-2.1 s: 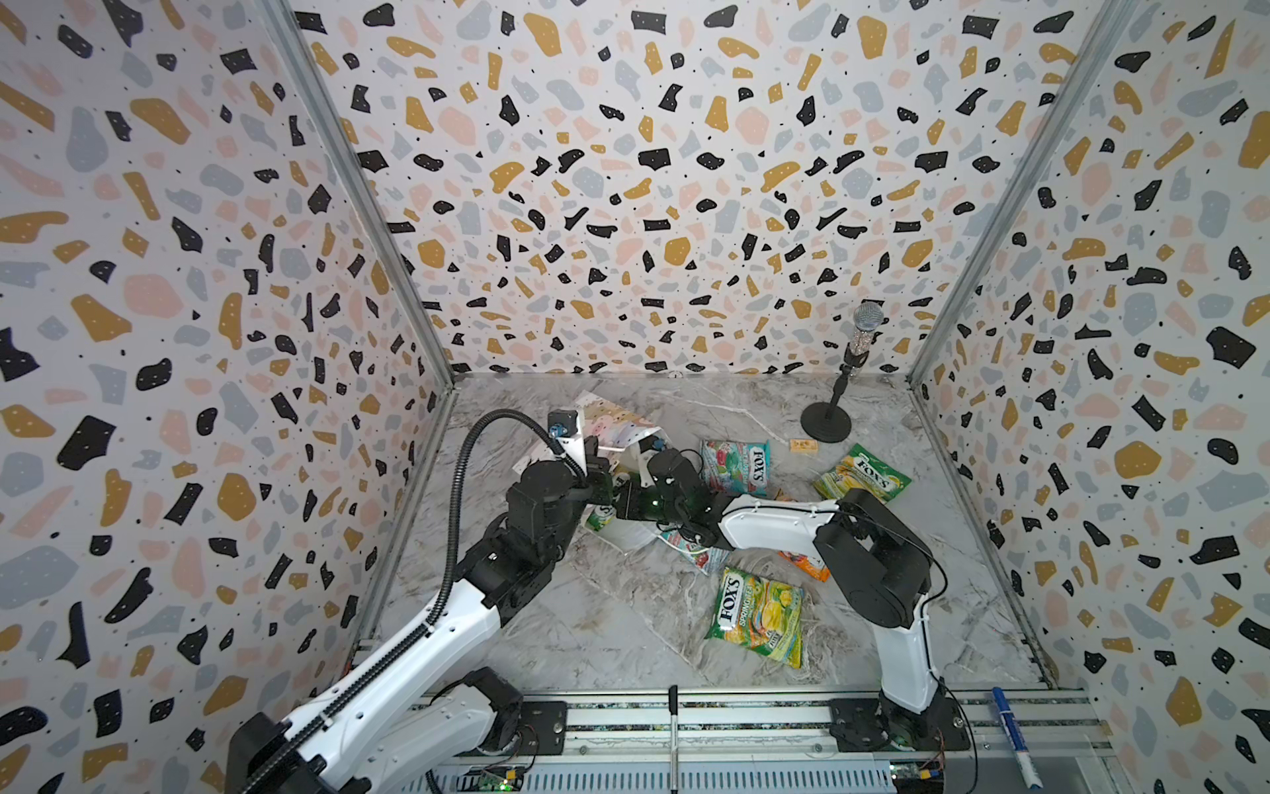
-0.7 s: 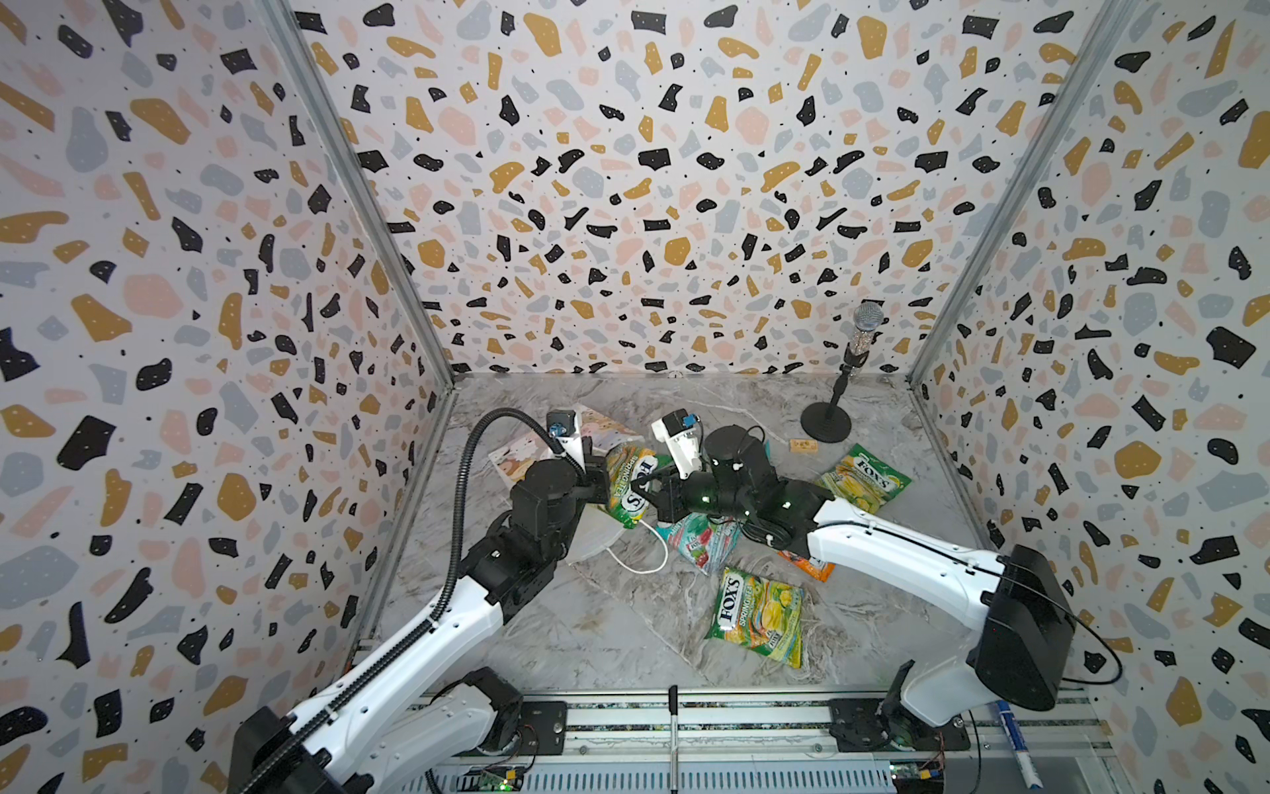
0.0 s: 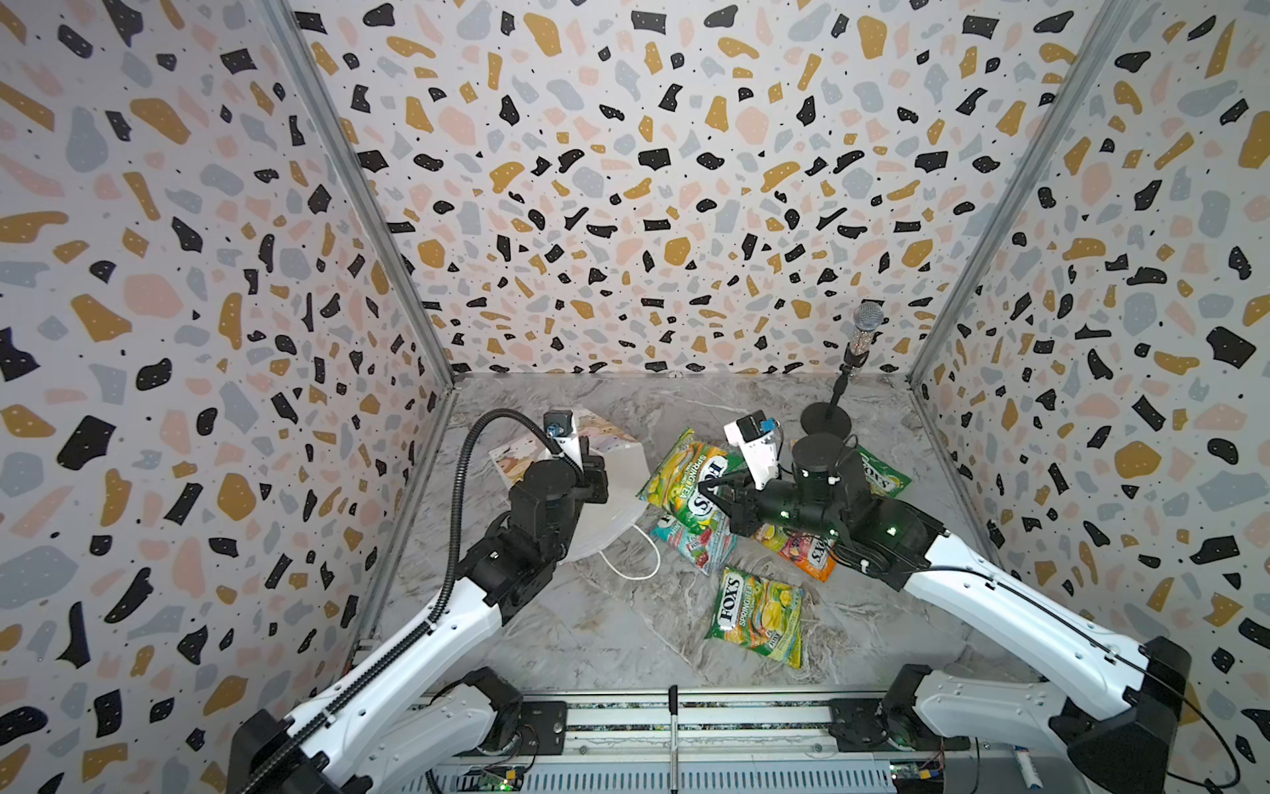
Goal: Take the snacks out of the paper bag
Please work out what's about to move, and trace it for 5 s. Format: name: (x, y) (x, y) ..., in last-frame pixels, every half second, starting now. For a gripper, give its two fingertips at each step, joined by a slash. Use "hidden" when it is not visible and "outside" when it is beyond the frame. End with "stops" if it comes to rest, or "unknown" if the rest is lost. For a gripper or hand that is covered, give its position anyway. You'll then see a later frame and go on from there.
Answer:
white paper bag: (574, 484) (574, 484) (574, 484) (574, 484) (574, 484) (574, 484) (575, 485) (587, 485) (620, 471) (642, 464) (645, 461)
green-yellow Fox's candy packet: (689, 478) (718, 532) (693, 580) (673, 599) stops
robot's left gripper: (586, 440)/(588, 440) (581, 438)/(583, 438) (580, 437)/(582, 438) (580, 437)/(582, 438) (580, 437)/(582, 438) (580, 437)/(582, 438) (581, 438)/(583, 438) (590, 416)/(592, 416) (622, 401)/(623, 401) (643, 393)/(645, 393) (643, 393)/(645, 393)
robot's right gripper: (699, 487)/(699, 487) (726, 541)/(727, 540) (703, 589)/(703, 589) (683, 602)/(683, 602) (678, 610)/(682, 607) (679, 623)/(699, 611) (687, 595)/(715, 579) (723, 554)/(751, 546) (746, 541)/(774, 538) (750, 532)/(775, 531) (738, 518)/(757, 515)

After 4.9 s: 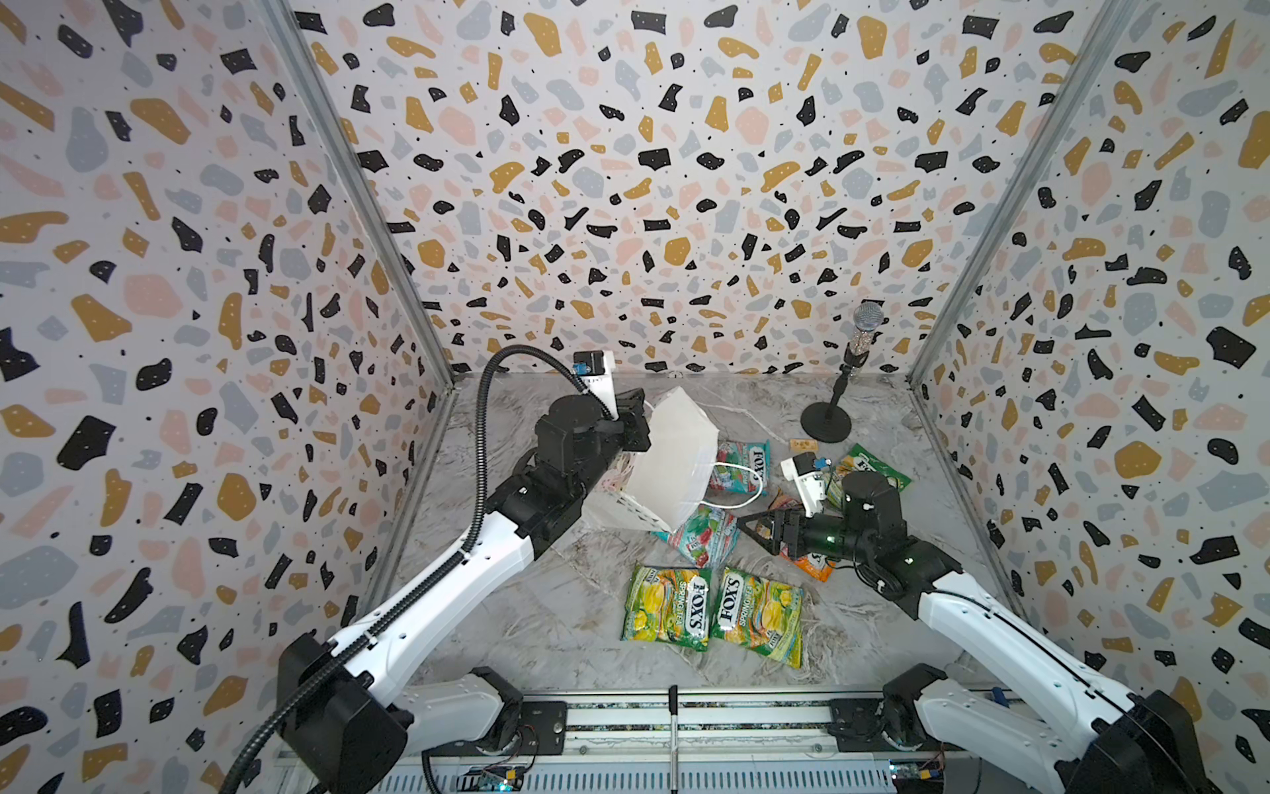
white paper bag: (645, 461) (645, 461) (641, 449) (636, 435) stops
robot's left gripper: (643, 393)/(645, 393) (642, 393)/(644, 393) (637, 374)/(639, 374) (613, 378)/(615, 378) (579, 365)/(614, 361) (547, 344)/(604, 340) (483, 381)/(547, 367) (459, 463)/(514, 433) (460, 503)/(514, 478) (459, 511)/(512, 493) (475, 499)/(529, 487)
robot's right gripper: (739, 522)/(758, 519) (738, 490)/(750, 492) (748, 440)/(748, 440) (737, 416)/(739, 417) (706, 371)/(724, 378) (706, 347)/(731, 351) (781, 378)/(819, 381) (833, 454)/(874, 463) (850, 488)/(894, 496) stops

